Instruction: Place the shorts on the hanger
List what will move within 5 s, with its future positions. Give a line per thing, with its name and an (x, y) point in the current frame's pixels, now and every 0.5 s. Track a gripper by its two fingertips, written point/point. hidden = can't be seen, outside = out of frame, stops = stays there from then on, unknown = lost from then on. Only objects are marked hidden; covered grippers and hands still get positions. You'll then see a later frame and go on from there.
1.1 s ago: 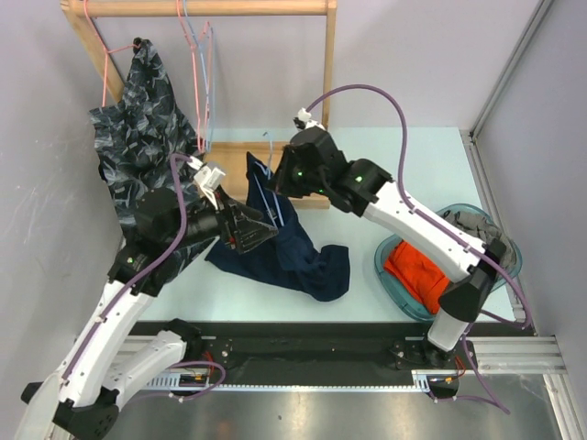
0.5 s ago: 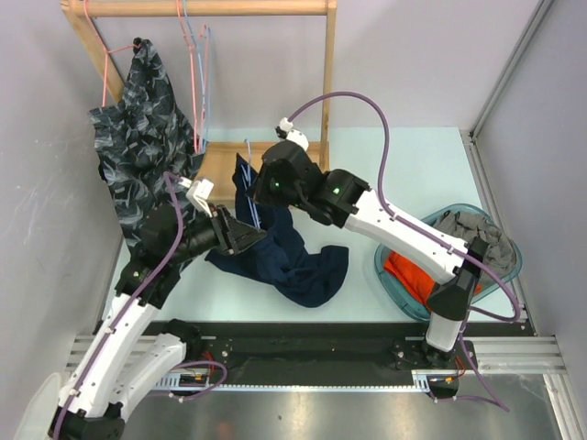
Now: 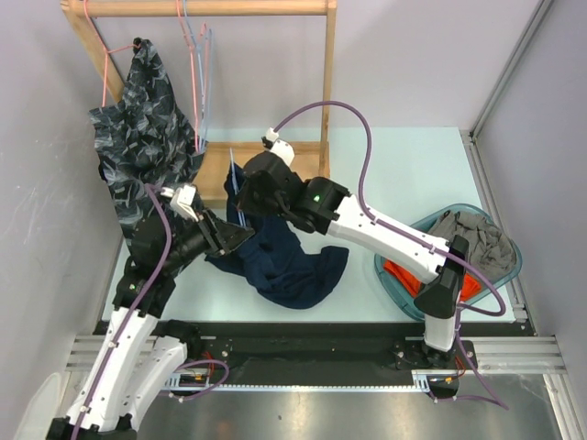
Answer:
navy blue shorts: (276, 251) (272, 258) (268, 257) (245, 244) (214, 219) (181, 182) (172, 153) stops
light blue wire hanger: (237, 196) (228, 206) (223, 207) (196, 182) (170, 133) (148, 91) (137, 57) stops
robot's left gripper: (245, 229)/(252, 228) (237, 240)/(237, 240) (230, 241)/(230, 241) (205, 214)/(205, 214) (172, 160)/(172, 160) (152, 122)/(152, 122) (139, 82)/(139, 82) (139, 84)/(139, 84) (127, 92)/(135, 82) (90, 104)/(122, 93) (202, 185)/(228, 197)
robot's right gripper: (236, 200)/(236, 200) (222, 197)/(242, 202) (281, 152)/(307, 161) (298, 146)/(323, 155) (302, 142)/(326, 151) (307, 140)/(331, 150) (308, 139)/(332, 149) (314, 136)/(338, 146) (318, 134)/(342, 144) (346, 126)/(375, 134) (359, 169)/(387, 159)

